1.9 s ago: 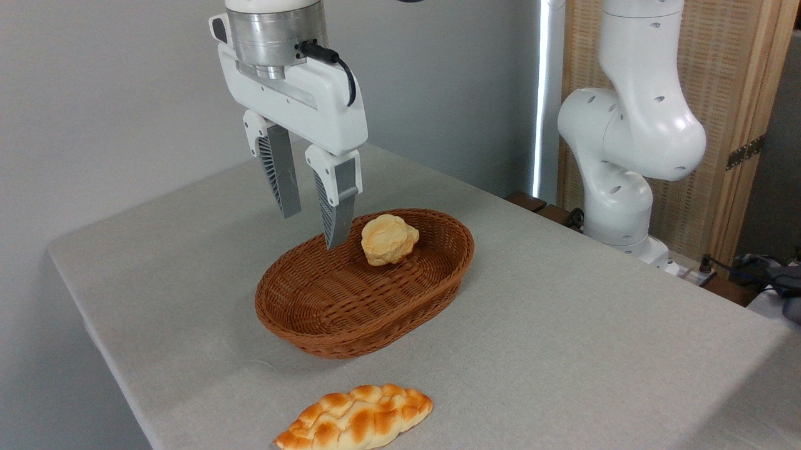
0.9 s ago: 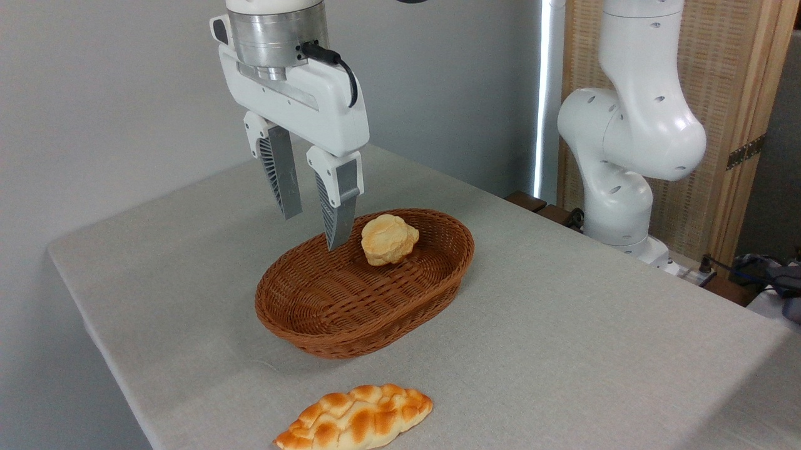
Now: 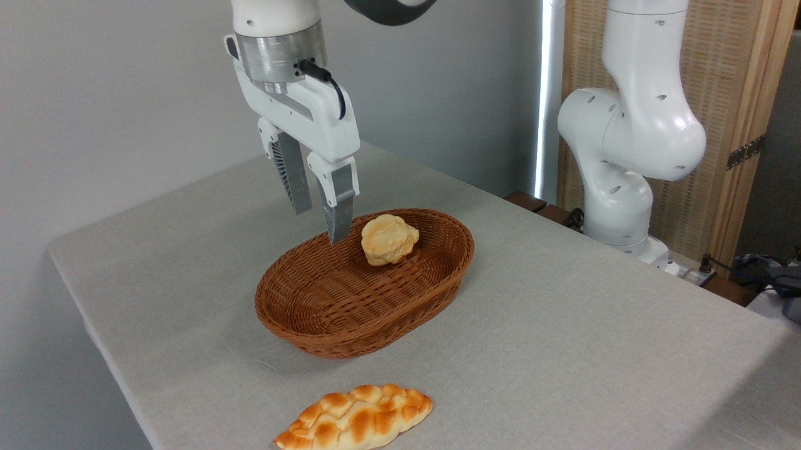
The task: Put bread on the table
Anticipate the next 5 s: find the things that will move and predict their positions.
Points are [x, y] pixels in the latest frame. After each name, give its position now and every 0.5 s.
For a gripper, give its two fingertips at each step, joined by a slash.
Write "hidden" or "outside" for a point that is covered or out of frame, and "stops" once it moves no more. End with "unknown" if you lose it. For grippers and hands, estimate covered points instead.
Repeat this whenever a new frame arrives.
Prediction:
robot gripper: [338, 243]/[302, 212] [360, 249]/[334, 220] [382, 256]/[366, 228] [397, 260]/[387, 233] [396, 258]/[386, 232] [392, 255]/[384, 229] [390, 251]/[382, 227] [396, 253]/[387, 228] stops

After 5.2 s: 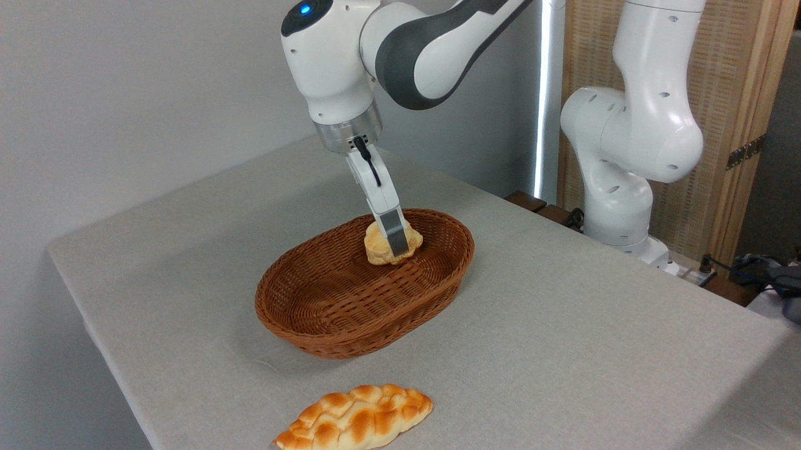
small round bread roll: [392, 240] [393, 241] [391, 240] [401, 232] [432, 216] [454, 231] [462, 235] [462, 281] [462, 328] [483, 339] [483, 339]
robot gripper: [402, 256]/[390, 231] [398, 249]/[392, 235] [396, 245]/[391, 235] [407, 235]/[399, 227] [439, 217]/[427, 209] [467, 230]/[444, 217] [476, 234]/[451, 220] [477, 236]/[444, 214] [479, 238]/[438, 209] [479, 238]/[438, 207] [464, 235]/[423, 202]

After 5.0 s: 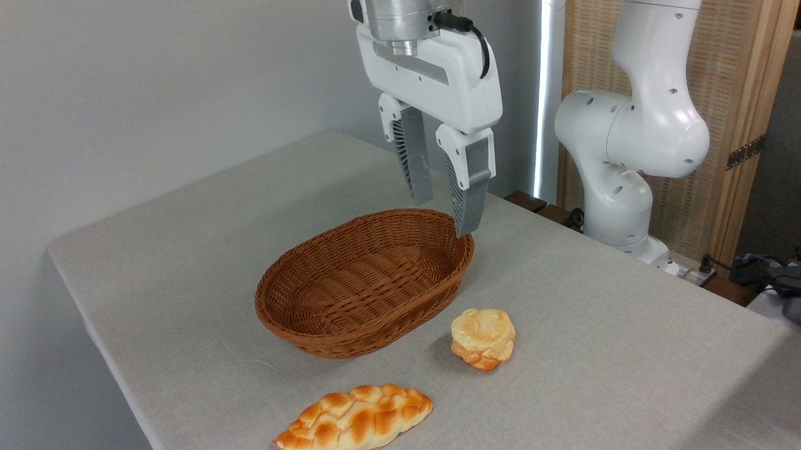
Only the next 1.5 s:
robot gripper: [464, 235]/[423, 202] [420, 237]/[377, 206] [376, 239]/[332, 210] [340, 240]/[295, 212]

